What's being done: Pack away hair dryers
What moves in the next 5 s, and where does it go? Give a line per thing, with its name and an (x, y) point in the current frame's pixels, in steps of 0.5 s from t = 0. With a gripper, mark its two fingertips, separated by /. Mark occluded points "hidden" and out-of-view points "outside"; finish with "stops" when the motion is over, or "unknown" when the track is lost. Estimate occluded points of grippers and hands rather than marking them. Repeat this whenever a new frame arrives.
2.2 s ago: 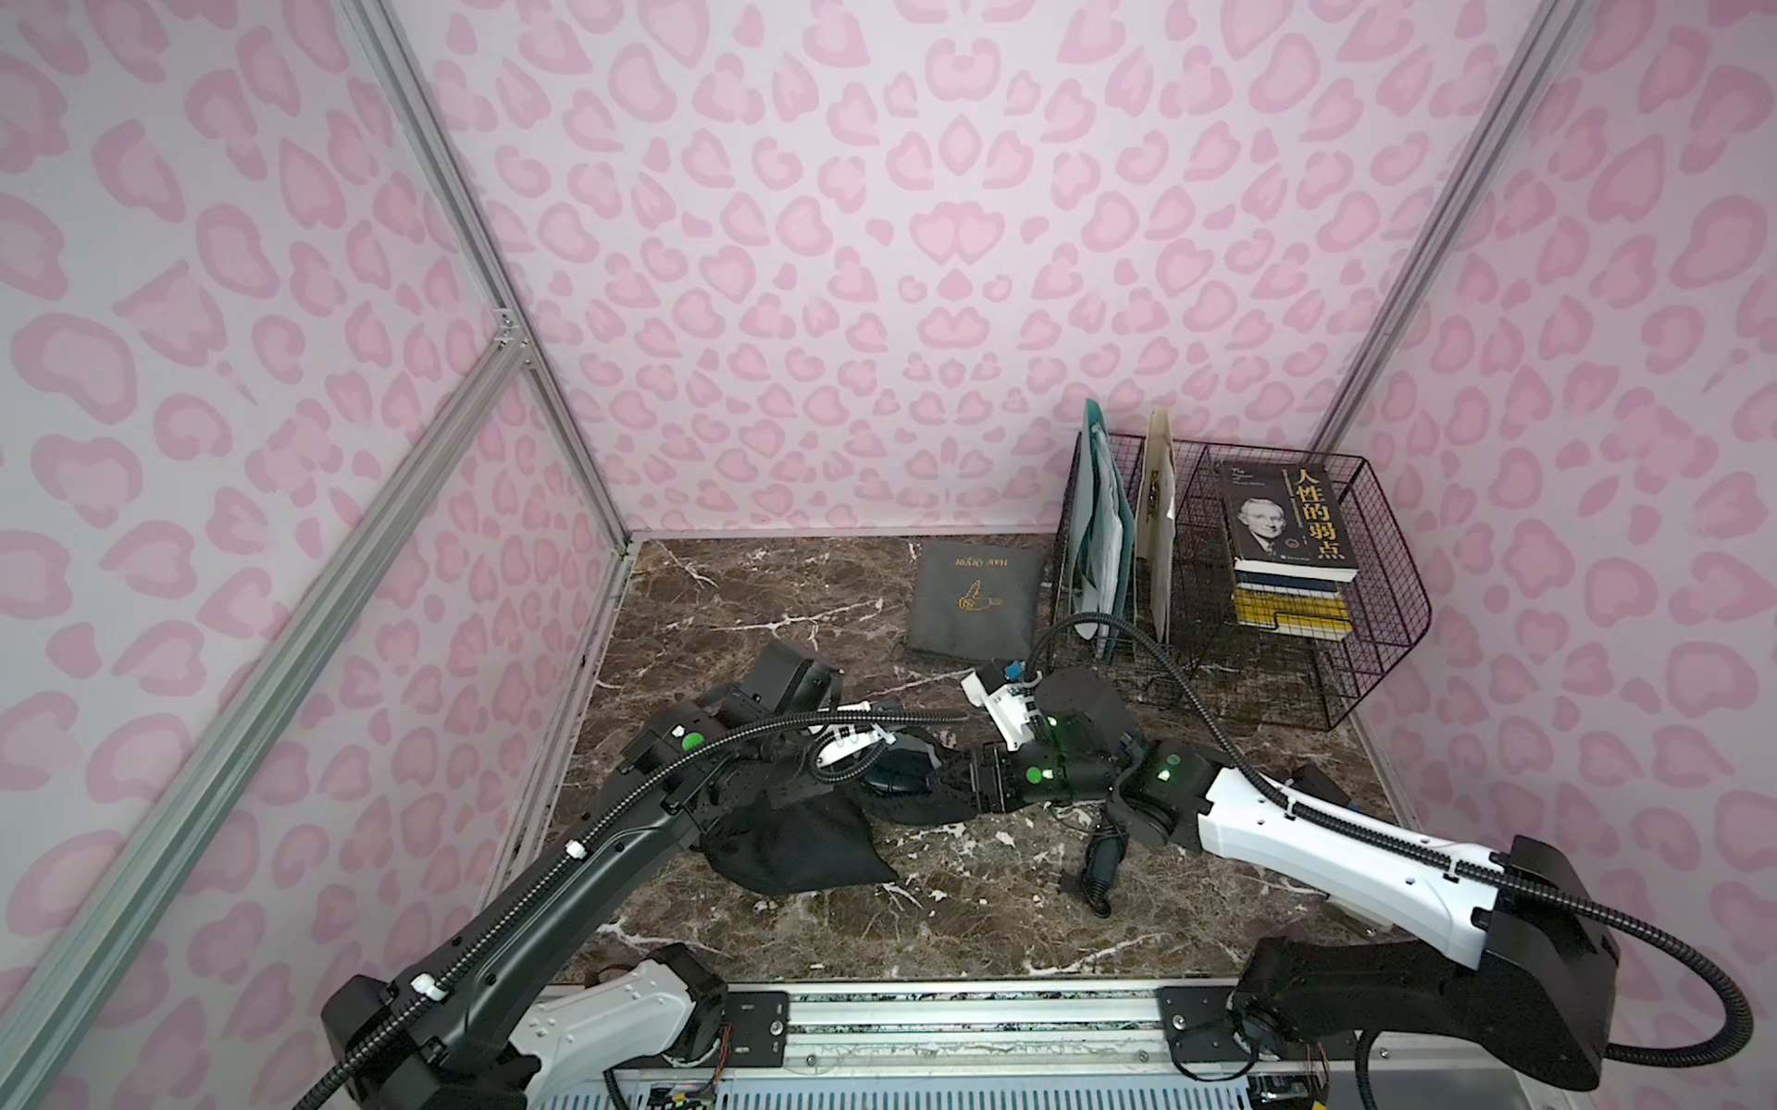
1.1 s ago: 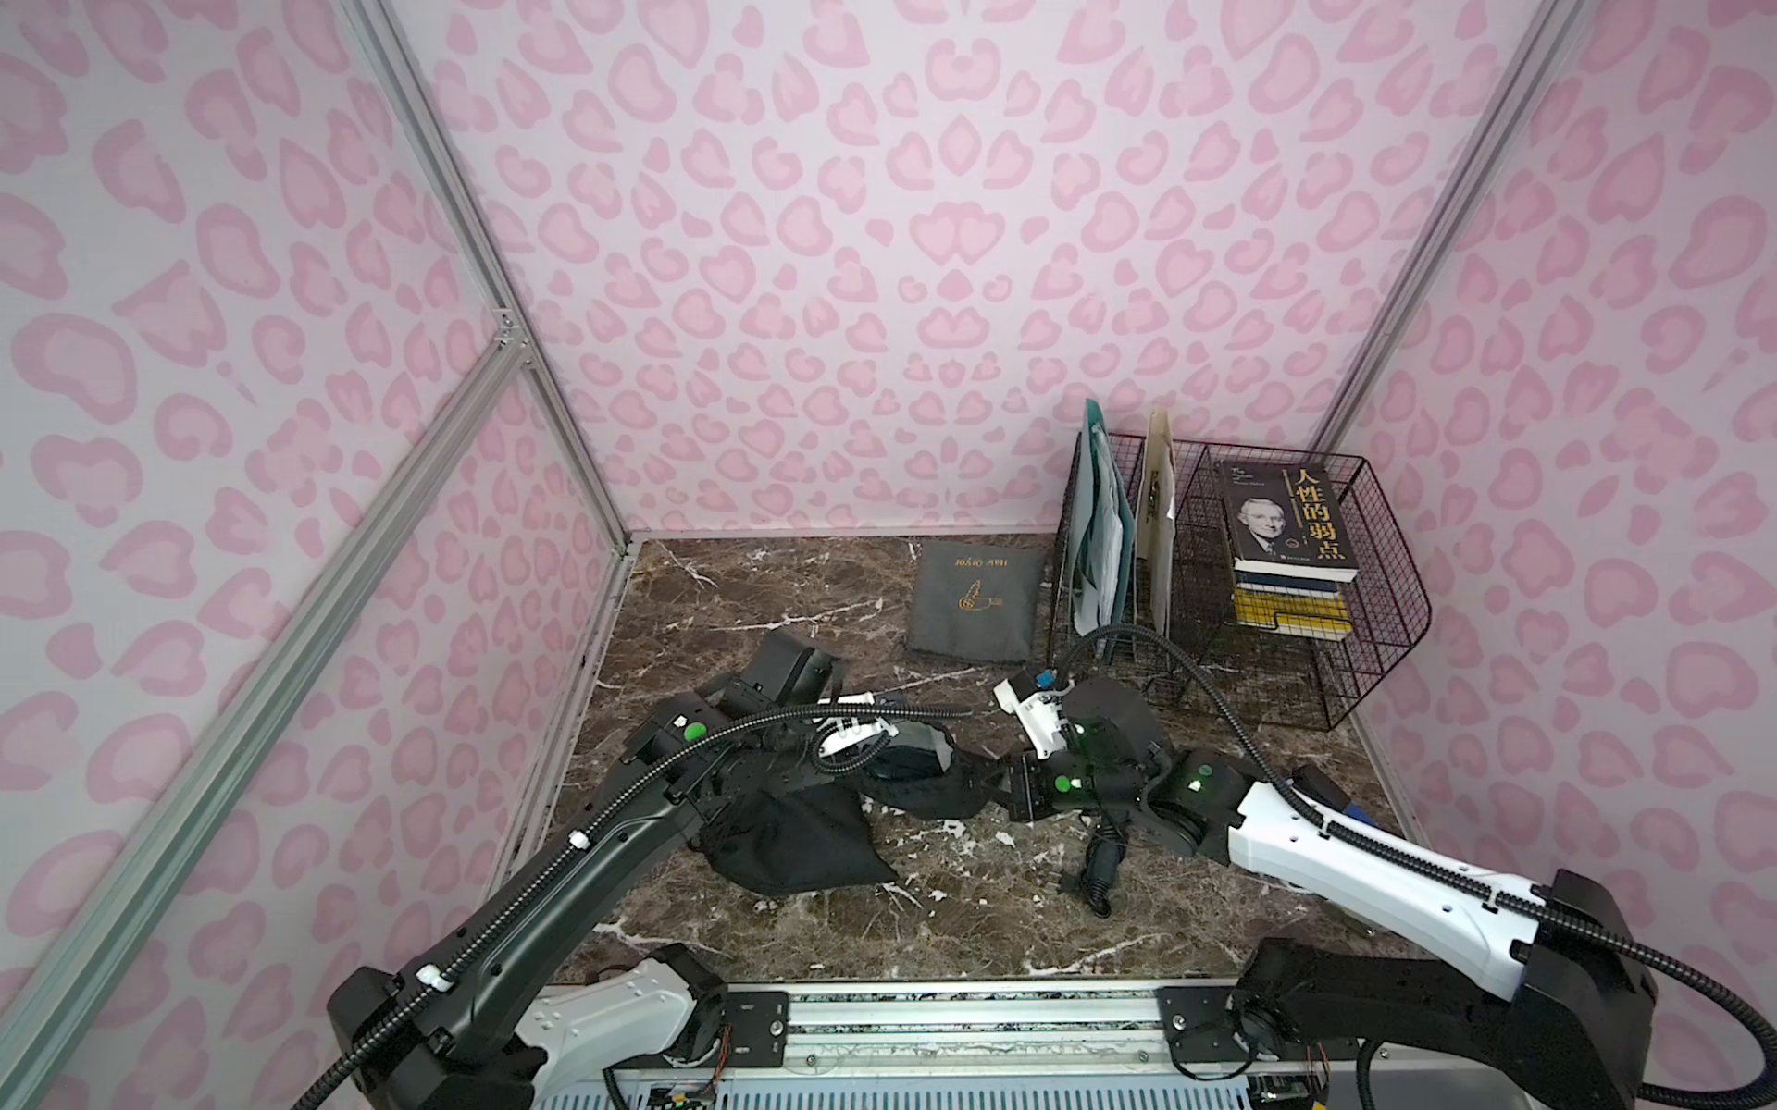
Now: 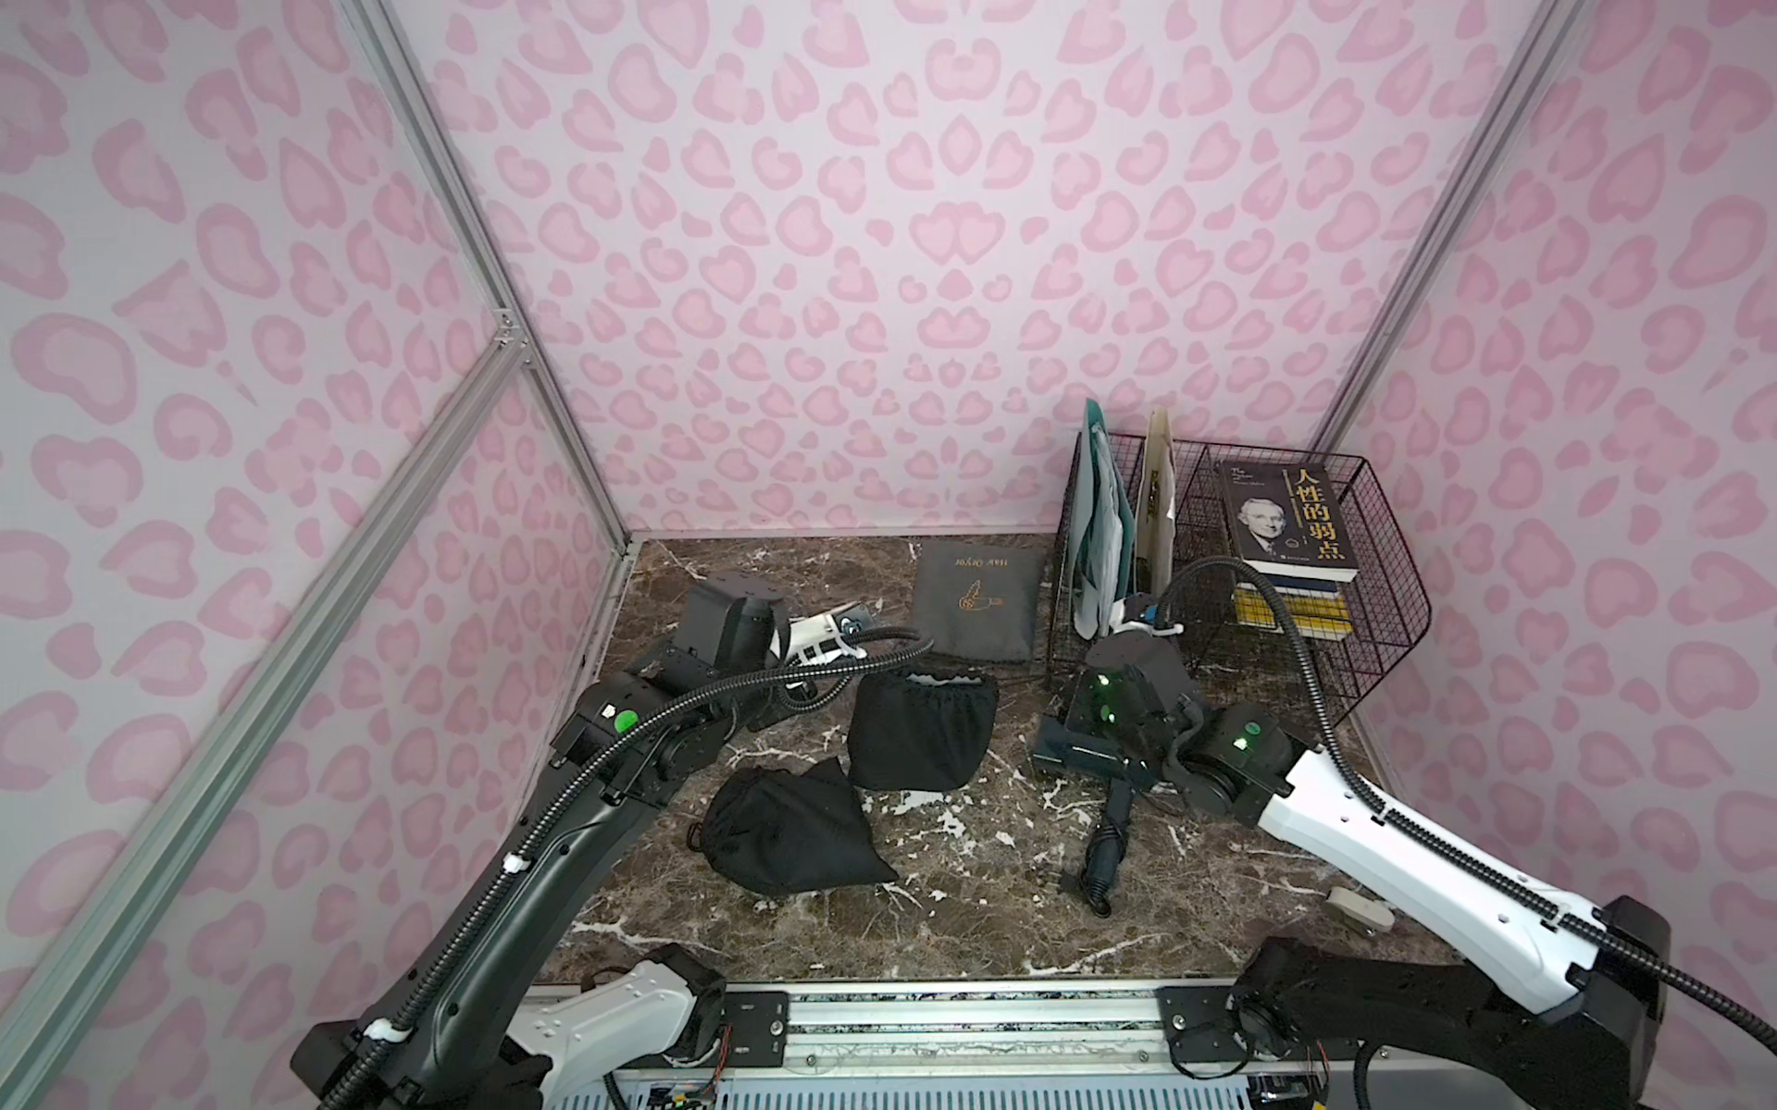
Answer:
black drawstring bag: (922, 730) (940, 732) (957, 735) (957, 731) (939, 736) (876, 721) (832, 706) (823, 703) stops
left gripper: (827, 691)/(830, 683) (801, 696)/(804, 688) (774, 701)/(777, 693) (761, 697)/(764, 689) (752, 657)/(755, 649) (748, 604)/(751, 596) (747, 644)/(750, 635) (754, 726)/(771, 706) (794, 734)/(823, 709) (855, 699)/(884, 679) (915, 665)/(946, 650)
right gripper: (1055, 710)/(1055, 719) (1109, 708)/(1109, 716) (1164, 705)/(1164, 714) (1181, 705)/(1181, 713) (1162, 693)/(1162, 702) (1047, 667)/(1047, 675) (928, 698)/(928, 708) (872, 740)/(876, 761) (904, 759)/(910, 789) (980, 776)/(989, 810) (1056, 793)/(1067, 831)

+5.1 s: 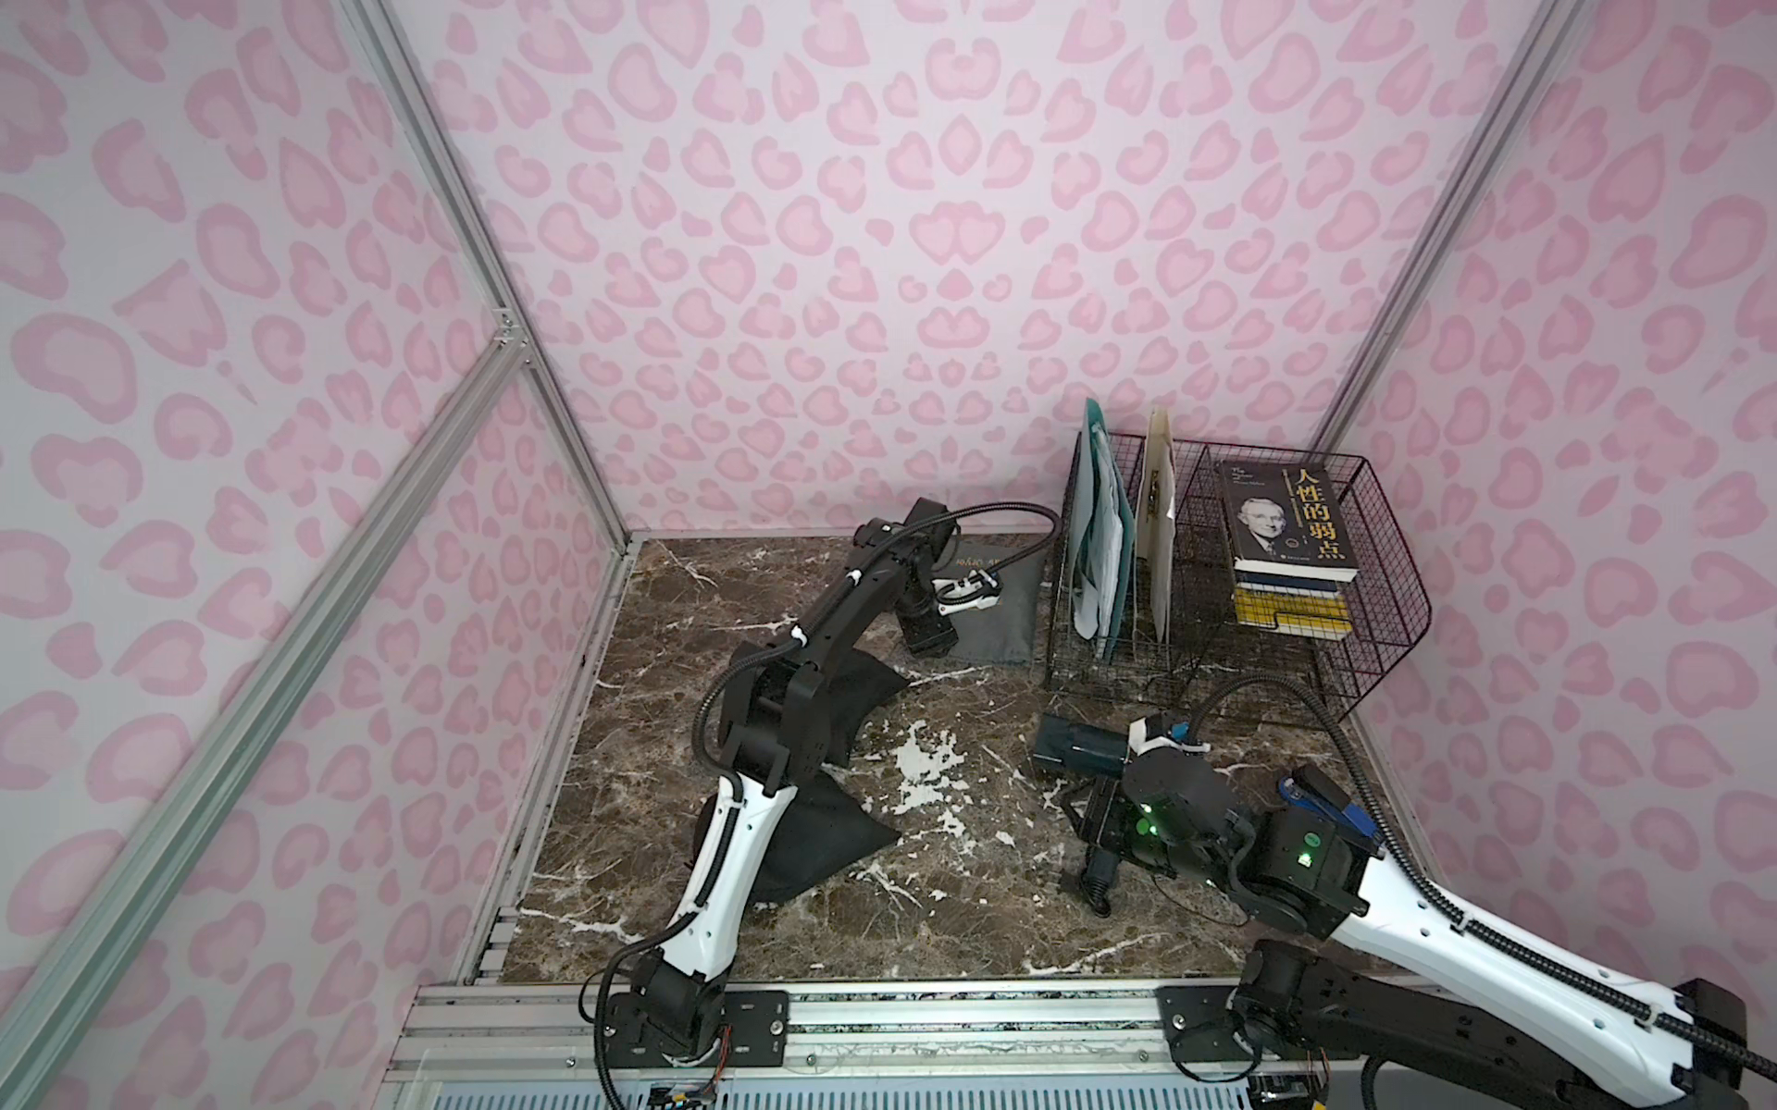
gray bag with gold print: (975, 599) (975, 601) (975, 602) (955, 642) (936, 723) (926, 742) (917, 743) stops
teal folding hair dryer: (1100, 794) (1100, 794) (1100, 794) (1100, 794) (1100, 794) (1100, 794) (1100, 795) (1100, 796) (1047, 751) (988, 735) (943, 751)
left gripper: (927, 658)/(958, 644) (925, 656)/(945, 648) (922, 655)/(933, 651) (917, 659)/(926, 654) (896, 709)/(905, 704) (882, 721)/(897, 707) (870, 720)/(894, 696) (858, 719)/(891, 685) (889, 715)/(924, 682) (899, 733)/(936, 702) (889, 756)/(929, 729)
right gripper: (1072, 796)/(1083, 835) (1077, 794)/(1089, 833) (1082, 791)/(1096, 830) (1083, 798)/(1099, 834) (1092, 817)/(1115, 844) (1094, 826)/(1121, 846) (1094, 832)/(1124, 846) (1094, 838)/(1127, 846) (1047, 804)/(1078, 810) (991, 802)/(1020, 806) (948, 830)/(976, 833)

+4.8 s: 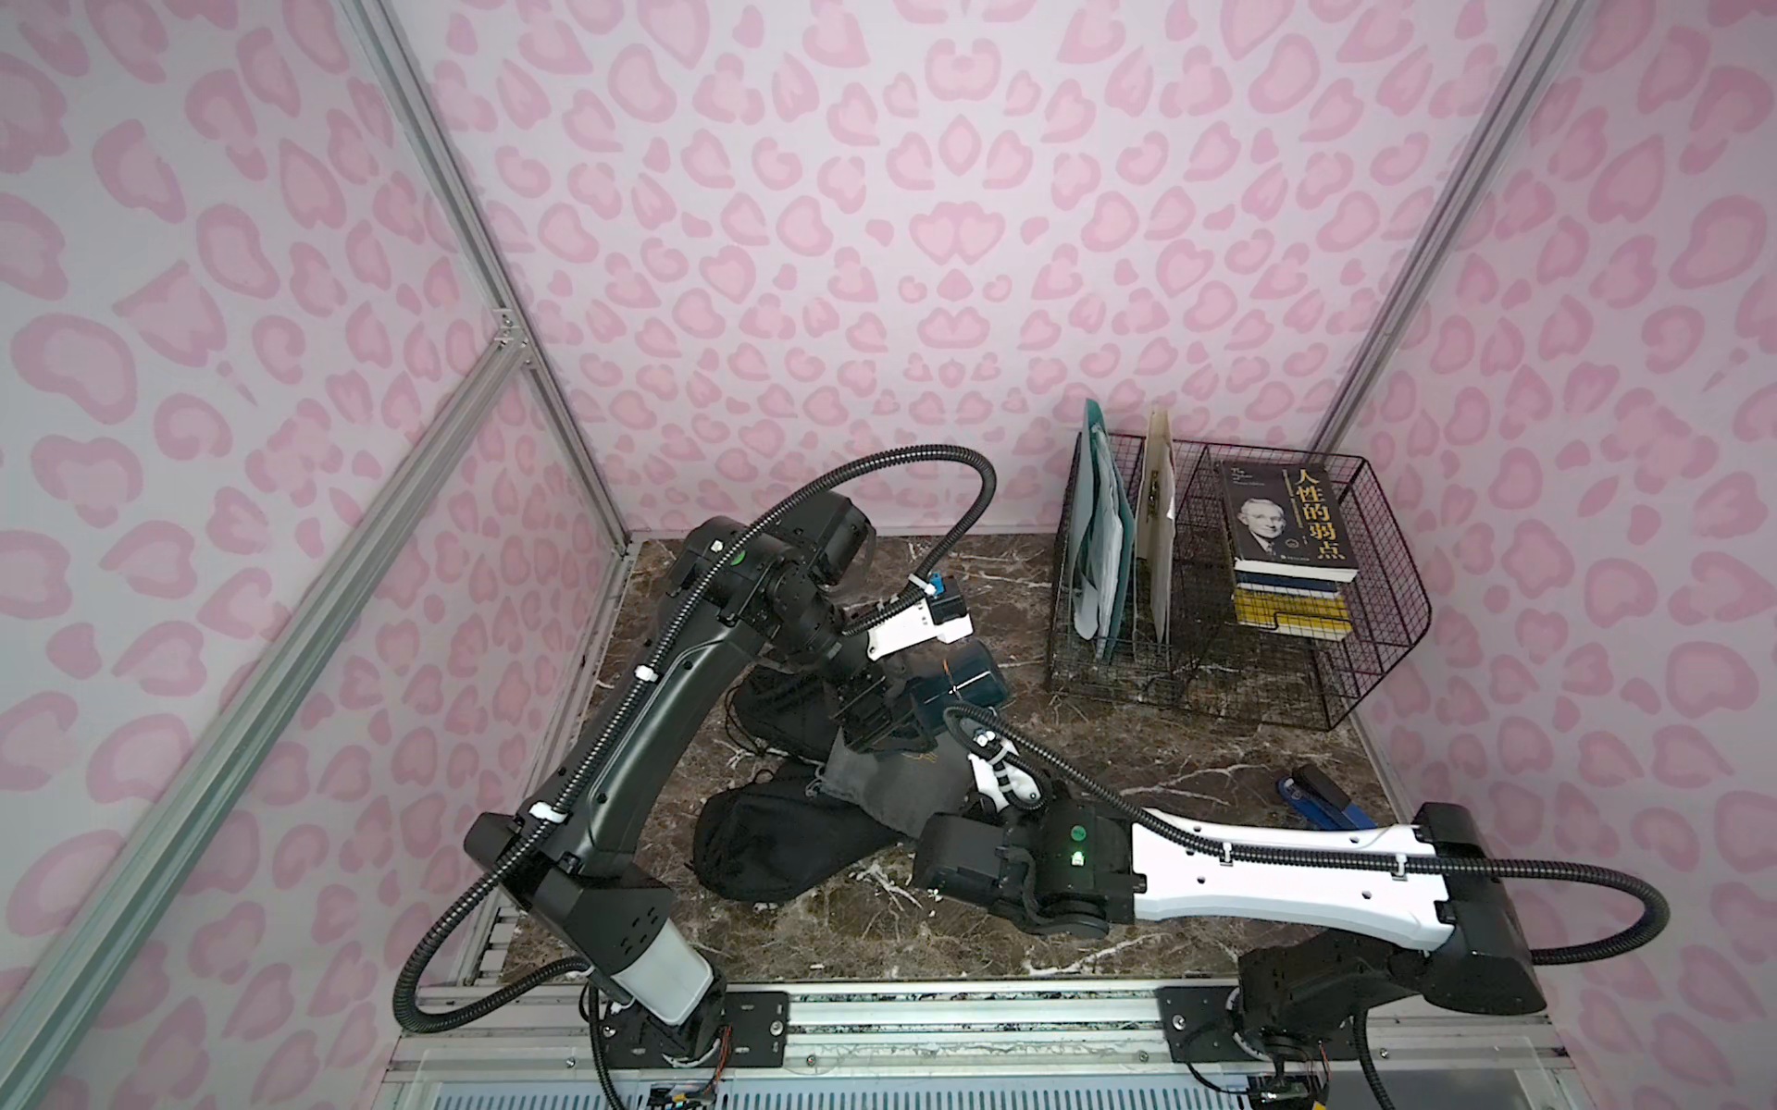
teal folding hair dryer: (952, 744) (931, 759) (927, 764) (928, 762) (939, 750) (950, 738) (957, 735) (964, 740) (974, 739) (986, 737) (990, 745)
left gripper: (891, 755)/(930, 727) (886, 757)/(928, 732) (881, 761)/(924, 737) (879, 762)/(924, 741) (883, 759)/(929, 740) (887, 756)/(933, 739) (893, 759)/(943, 746) (901, 770)/(951, 758) (910, 771)/(960, 760) (923, 767)/(973, 753) (931, 769)/(978, 741)
right gripper: (955, 821)/(983, 824) (939, 840)/(967, 842) (935, 844)/(963, 848) (942, 839)/(965, 847) (969, 816)/(979, 831) (995, 793)/(993, 815) (1013, 776)/(999, 802) (1016, 779)/(1001, 805) (1020, 783)/(1005, 808) (1030, 785)/(1016, 809) (1048, 796)/(1035, 819)

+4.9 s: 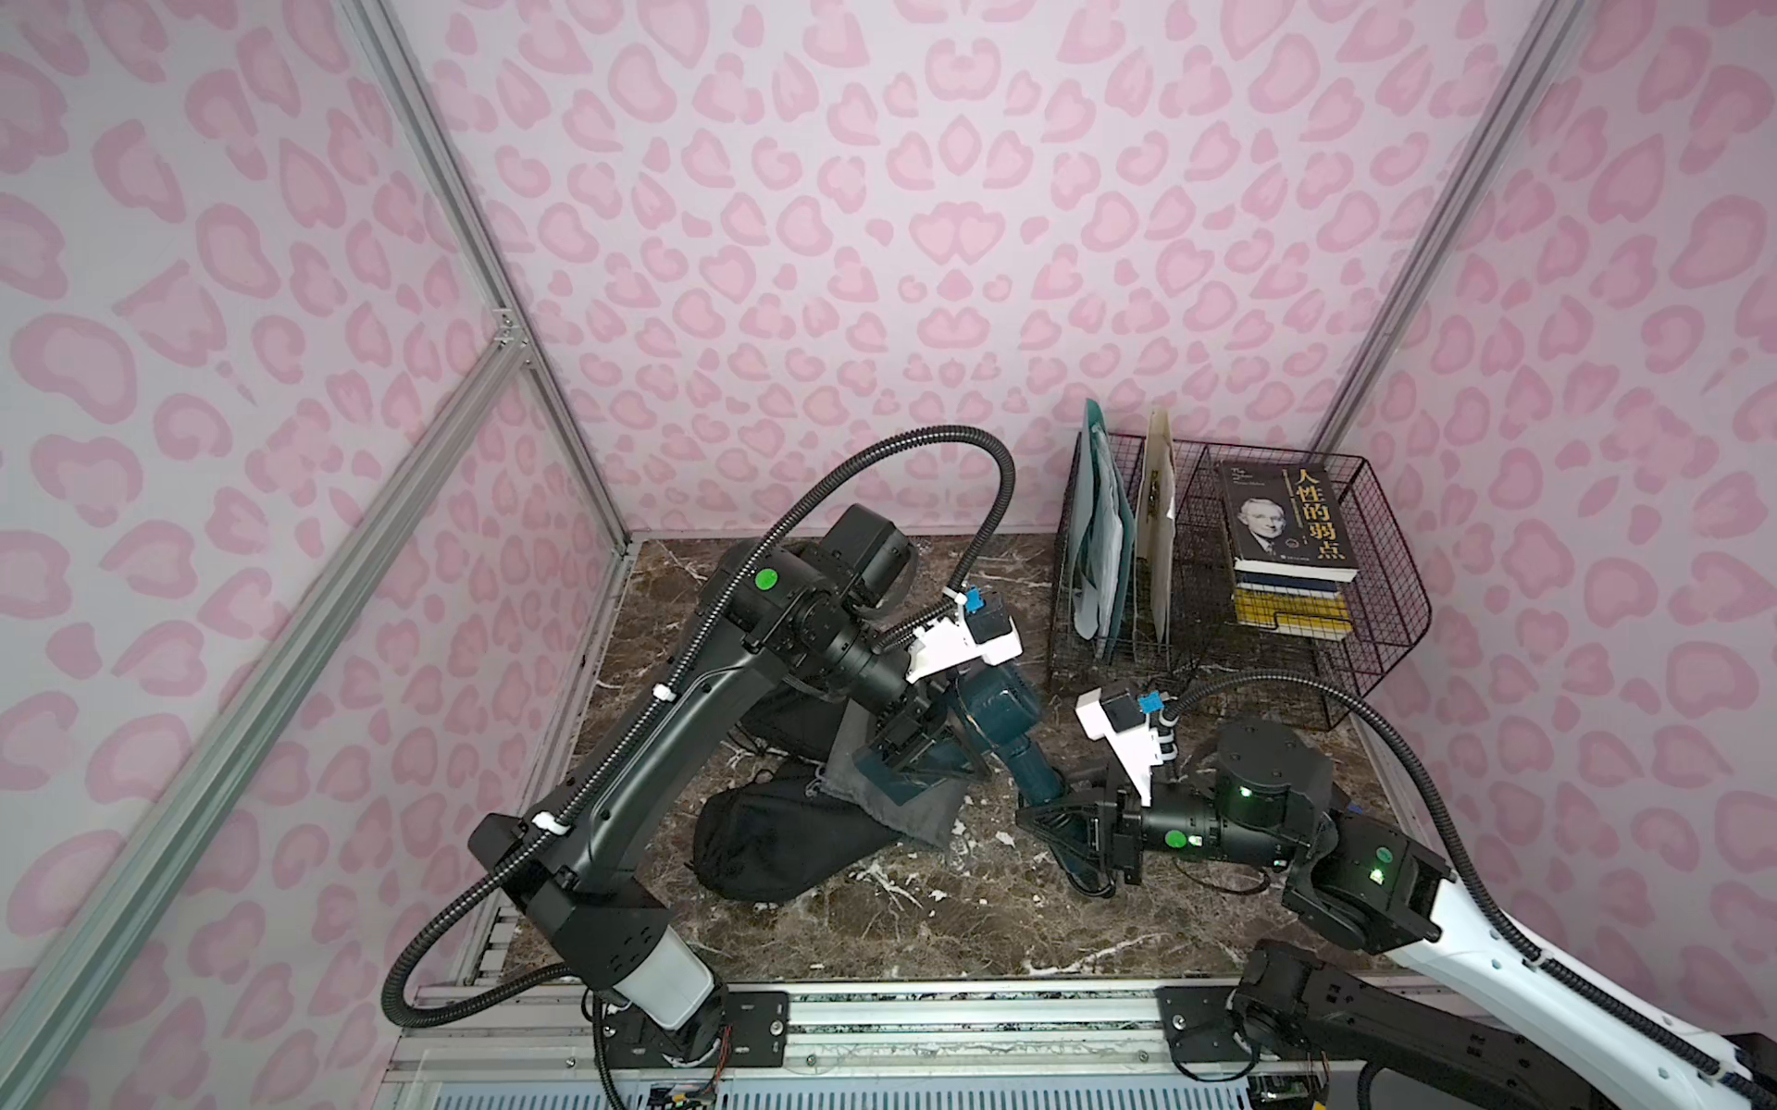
teal folding hair dryer: (991, 746) (984, 737) (976, 728) (969, 719) (962, 726) (961, 729) (951, 731) (941, 716) (939, 687) (945, 676) (949, 674)
left gripper: (930, 771)/(977, 744) (937, 755)/(981, 723) (943, 738)/(985, 703) (950, 721)/(989, 683) (938, 728)/(979, 694) (936, 730)/(977, 697) (941, 732)/(978, 698) (950, 719)/(980, 685) (946, 689)/(975, 659) (944, 677)/(975, 649) (946, 674)/(977, 649)
right gripper: (1049, 799)/(1036, 821) (1039, 778)/(1028, 804) (1029, 757)/(1021, 786) (1019, 735)/(1013, 769) (1035, 747)/(1032, 780) (1012, 760)/(1009, 787) (987, 762)/(989, 783) (1002, 751)/(1000, 776) (1021, 731)/(1013, 762) (978, 711)/(972, 737) (965, 705)/(961, 728)

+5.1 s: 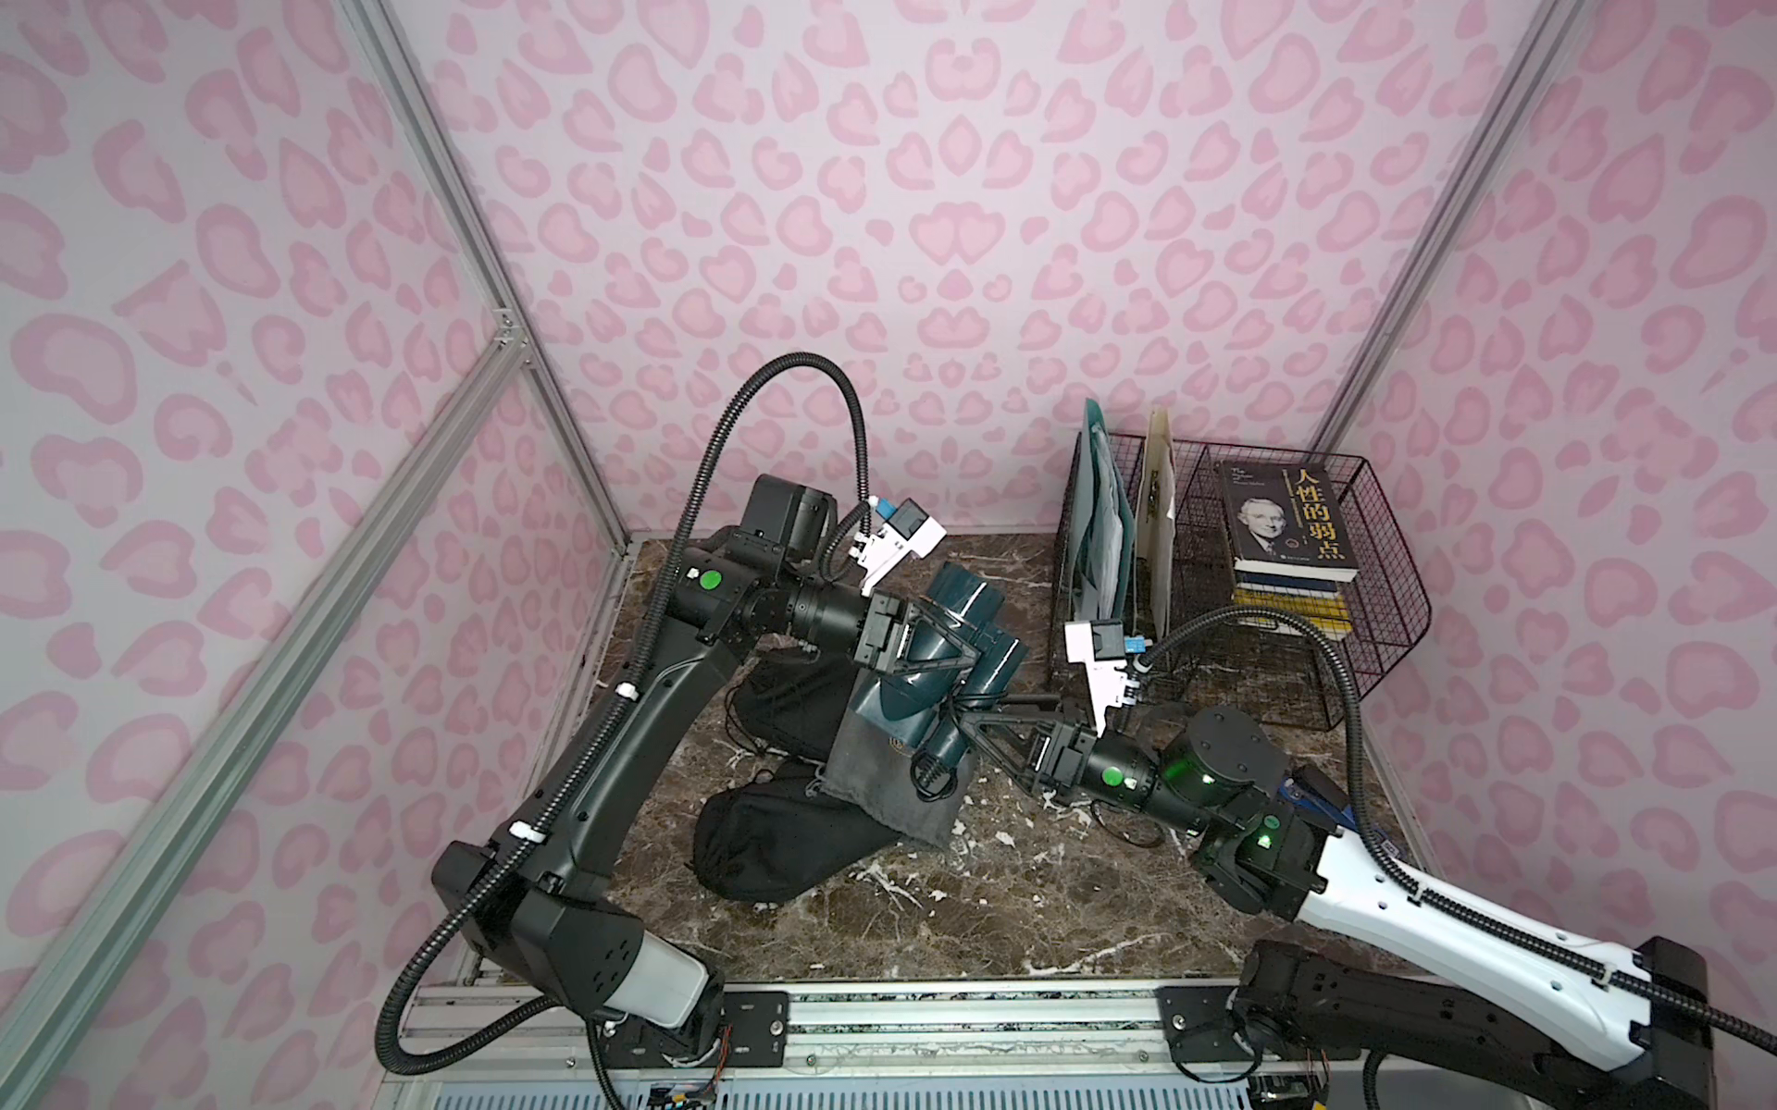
teal folding hair dryer: (950, 674) (950, 674) (949, 674) (950, 673) (977, 664) (1046, 663) (1101, 675) (1118, 680) (1123, 682) (1129, 676) (1141, 674)
left gripper: (947, 674)/(977, 649) (947, 674)/(977, 649) (946, 674)/(976, 648) (942, 678)/(970, 649) (923, 697)/(954, 665) (865, 751)/(906, 724) (839, 811)/(872, 800) (841, 810)/(870, 805) (847, 794)/(873, 793) (858, 801)/(881, 801) (874, 807)/(890, 805)
right gripper: (963, 705)/(961, 727) (958, 699)/(958, 719) (951, 699)/(951, 717) (944, 698)/(946, 717) (969, 688)/(968, 708) (1042, 685)/(1037, 705) (1098, 697)/(1090, 717) (1115, 702)/(1106, 721) (1120, 702)/(1109, 721) (1126, 698)/(1117, 717) (1138, 697)/(1128, 716)

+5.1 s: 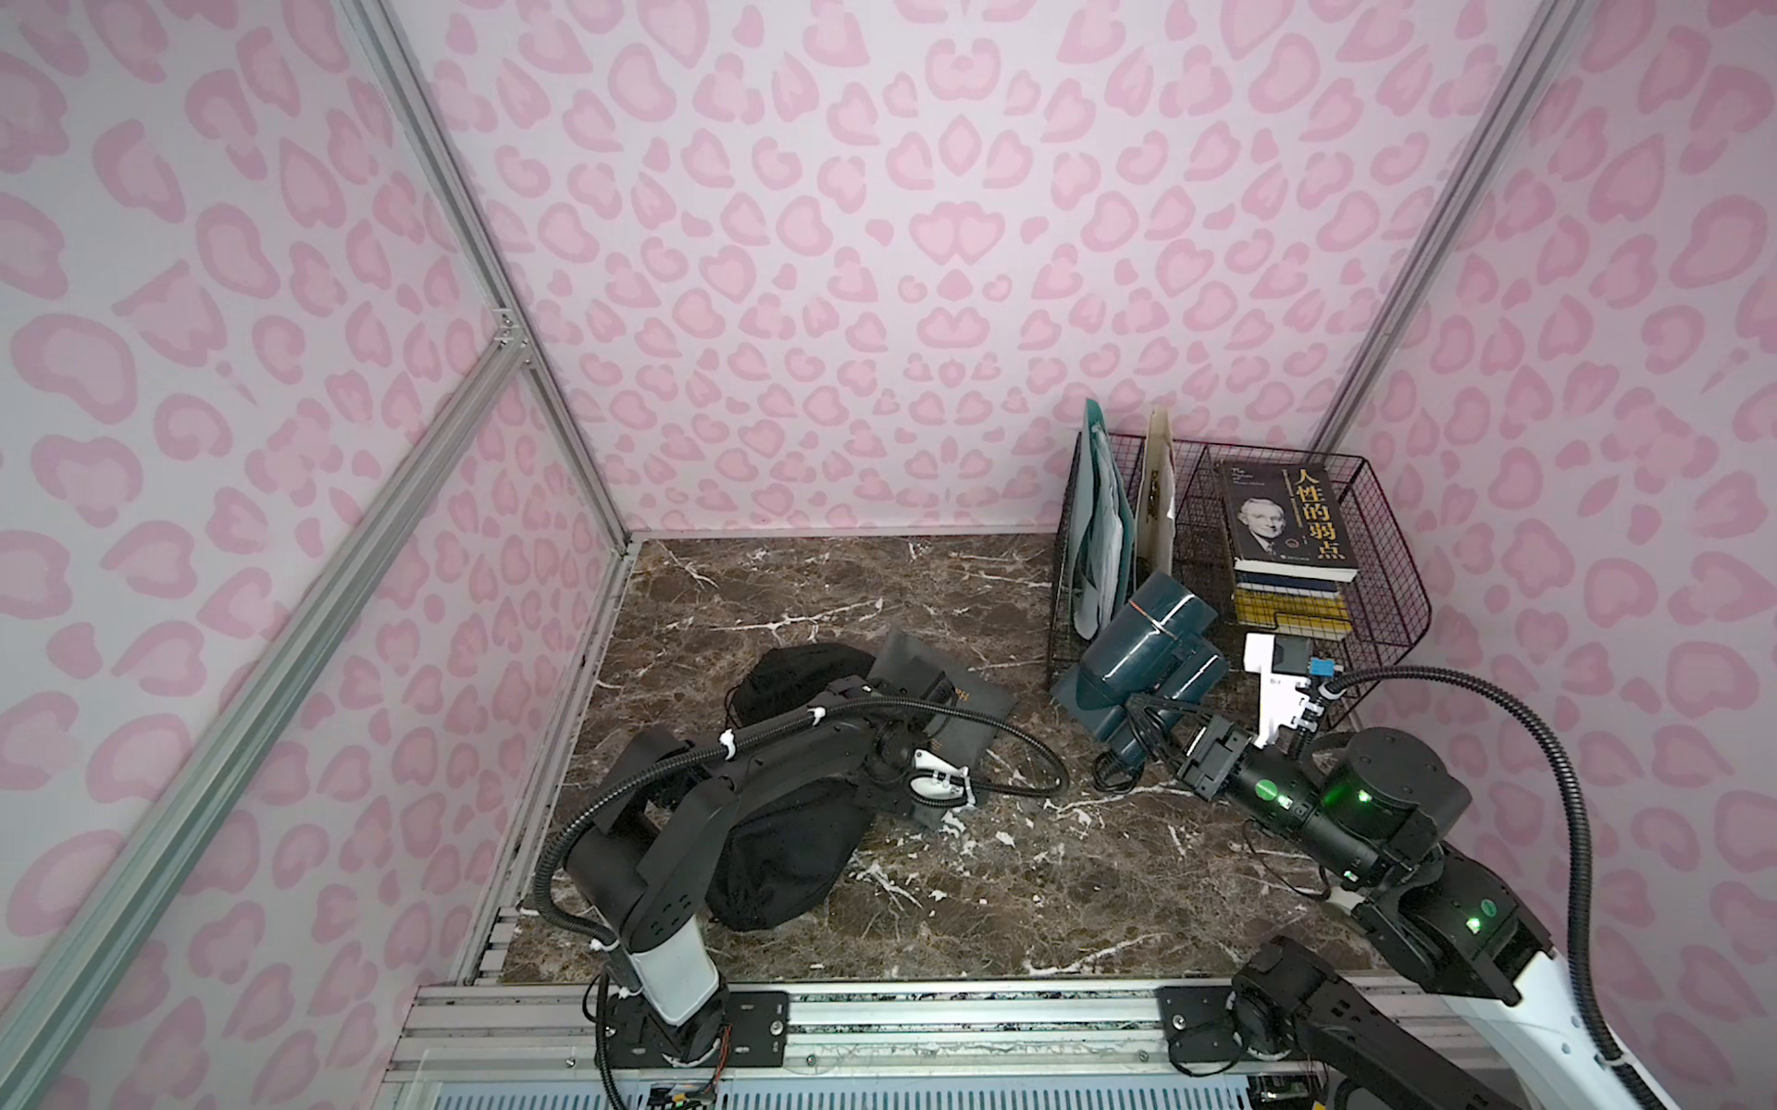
gray bag with gold print: (927, 730) (925, 733) (917, 699) (914, 680) (931, 690) (947, 702) (949, 702) (951, 702) (959, 707) (979, 717) (1005, 727)
teal folding hair dryer: (1144, 674) (1166, 669) (1214, 649) (1169, 647) (1060, 711) (989, 752) (980, 759) (972, 766) (971, 772) (980, 774) (994, 774)
left gripper: (877, 808)/(891, 805) (891, 780)/(902, 777) (919, 704)/(930, 700) (925, 672)/(936, 666) (945, 654)/(957, 647) (963, 652)/(975, 644) (969, 667)/(980, 659) (975, 682)/(986, 674) (981, 698)/(992, 690) (982, 718)/(993, 710) (980, 741)/(991, 733)
right gripper: (1141, 697)/(1130, 716) (1161, 694)/(1150, 713) (1208, 680)/(1195, 701) (1166, 674)/(1155, 697) (1071, 728)/(1065, 750) (1005, 763)/(1002, 785) (996, 768)/(993, 790) (987, 772)/(984, 795) (985, 776)/(982, 798) (994, 776)/(991, 798) (1008, 774)/(1005, 796)

